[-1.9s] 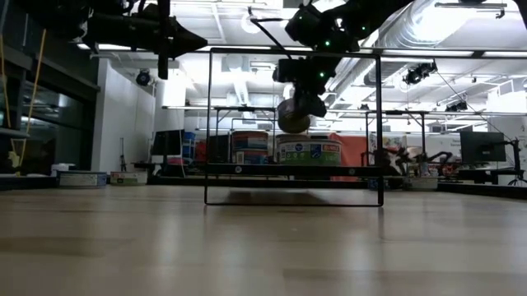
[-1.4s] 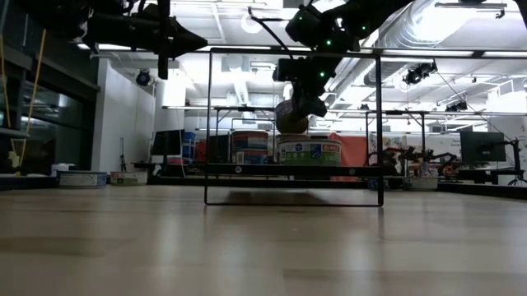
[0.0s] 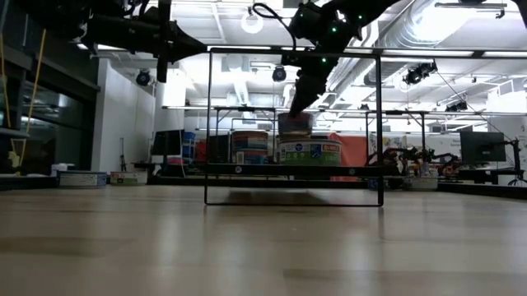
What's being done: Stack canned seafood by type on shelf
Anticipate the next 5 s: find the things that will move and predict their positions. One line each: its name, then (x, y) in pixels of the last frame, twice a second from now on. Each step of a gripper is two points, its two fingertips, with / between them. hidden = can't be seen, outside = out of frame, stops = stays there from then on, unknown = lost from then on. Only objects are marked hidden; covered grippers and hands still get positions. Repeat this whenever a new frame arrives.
red and blue seafood can: (296, 124) (312, 129) (399, 173) (405, 173) stops
robot's left gripper: (208, 43)/(208, 43) (208, 44)/(208, 44) (208, 44)/(208, 44) (216, 55)/(216, 55) (241, 28)/(241, 28) (255, 33)/(255, 33) (255, 28)/(255, 28) (260, 23)/(260, 23) (260, 41)/(260, 41) (238, 39)/(238, 39) (231, 59)/(231, 59)
robot's right gripper: (291, 116)/(293, 111) (290, 115)/(292, 109) (292, 115)/(296, 114) (323, 86)/(329, 94) (329, 104)/(335, 119) (309, 67)/(316, 84) (301, 109)/(308, 114) (293, 129)/(293, 129) (300, 137)/(300, 137) (299, 139)/(299, 139) (332, 127)/(332, 127)

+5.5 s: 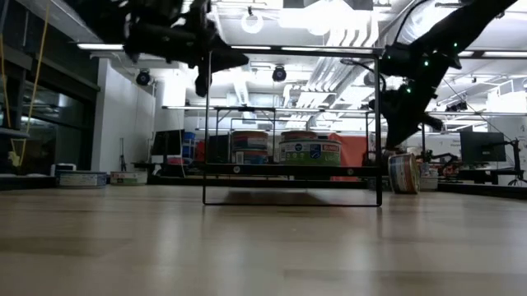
red and blue seafood can: (404, 173) (409, 173) (413, 173) (405, 172) (391, 172) (392, 172) (396, 172) (419, 172) (461, 171) (487, 170) (491, 170)
robot's left gripper: (248, 56)/(248, 56) (241, 50)/(241, 50) (245, 43)/(245, 43) (245, 19)/(245, 19) outside outside outside outside outside outside outside
robot's right gripper: (387, 149)/(387, 149) (395, 169)/(395, 169) (407, 168)/(407, 168) (409, 163)/(409, 163) (392, 158)/(392, 158) (379, 161)/(379, 161) (379, 162)/(379, 162) (390, 162)/(390, 162) (421, 158)/(421, 158) (437, 130)/(437, 130) (496, 161)/(496, 161)

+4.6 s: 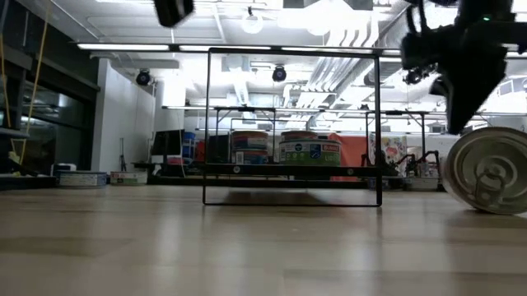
red and blue seafood can: (489, 170) (491, 170) (486, 170) (472, 169) (464, 168) (466, 166) (469, 165) (469, 165) (469, 165) (470, 165) hidden
robot's left gripper: outside outside outside (443, 40)/(443, 40) (428, 67)/(428, 67) (424, 70)/(424, 70) (418, 74)/(422, 71) (445, 21)/outside (425, 113)/(457, 84) (420, 149)/(452, 127) (433, 132)/(462, 114)
robot's right gripper: (453, 134)/(453, 134) (495, 163)/(495, 163) (493, 158)/(493, 158) (472, 176)/(472, 176) (438, 174)/(438, 174) (441, 139)/(441, 139) (438, 104)/(438, 104) (492, 51)/(492, 51) (507, 58)/(507, 58) stops

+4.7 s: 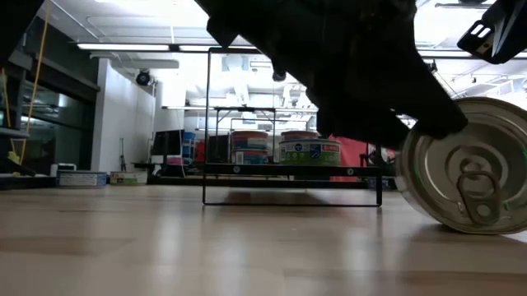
red and blue seafood can: (471, 165) hidden hidden hidden (267, 25) (261, 73) (243, 104) (241, 108) (241, 113) (245, 117) (249, 118)
robot's left gripper: (432, 135)/(469, 106) (420, 115)/(443, 95) outside outside outside (246, 82)/(252, 68) (233, 100)/(238, 86) (229, 109)/(236, 94) (230, 111)/(237, 95) (238, 116)/(245, 101) (238, 118)/(246, 102)
robot's right gripper: (507, 58)/(507, 58) (507, 58)/(507, 58) (504, 66)/(504, 66) outside (524, 78)/(524, 78) (471, 81)/(471, 81) (415, 89)/(415, 89) (396, 96)/(396, 96) stops

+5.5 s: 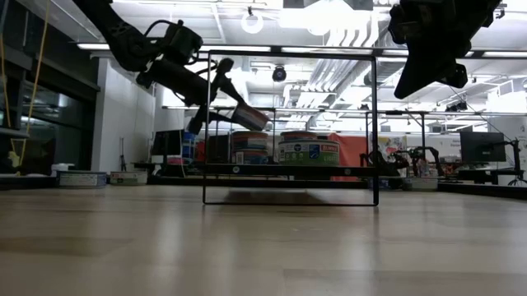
robot's left gripper: (240, 116)/(247, 100) (240, 115)/(248, 99) (242, 111)/(249, 94) (239, 117)/(247, 101) (240, 116)/(248, 100) (242, 115)/(250, 99) (242, 115)/(250, 99) (236, 123)/(252, 95) (243, 118)/(257, 86) (239, 120)/(252, 88) (235, 121)/(247, 89)
robot's right gripper: (397, 98)/(397, 98) (397, 98)/(397, 98) (397, 98)/(397, 98) (397, 98)/(397, 98) (369, 77)/(369, 77) (283, 71)/(283, 71) (261, 82)/(261, 82) (269, 91)/(269, 91) (271, 95)/(271, 95) (273, 98)/(273, 98) (273, 99)/(273, 99)

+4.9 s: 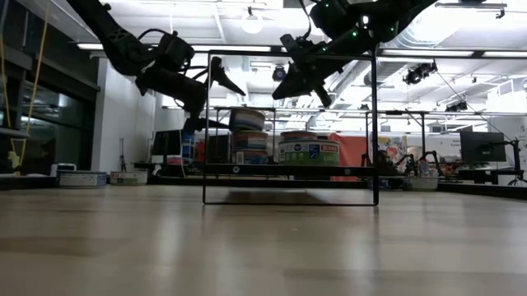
robot's left gripper: (234, 121)/(246, 90) (237, 122)/(250, 90) (236, 123)/(248, 91) (246, 78)/(250, 34) (251, 46)/outside (131, 36)/outside (4, 17)/outside outside outside outside (68, 29)/outside
robot's right gripper: (273, 99)/(273, 99) (274, 99)/(274, 99) (274, 101)/(274, 101) (311, 82)/(311, 82) (390, 90)/(390, 90) (423, 55)/(423, 55) outside outside outside outside outside

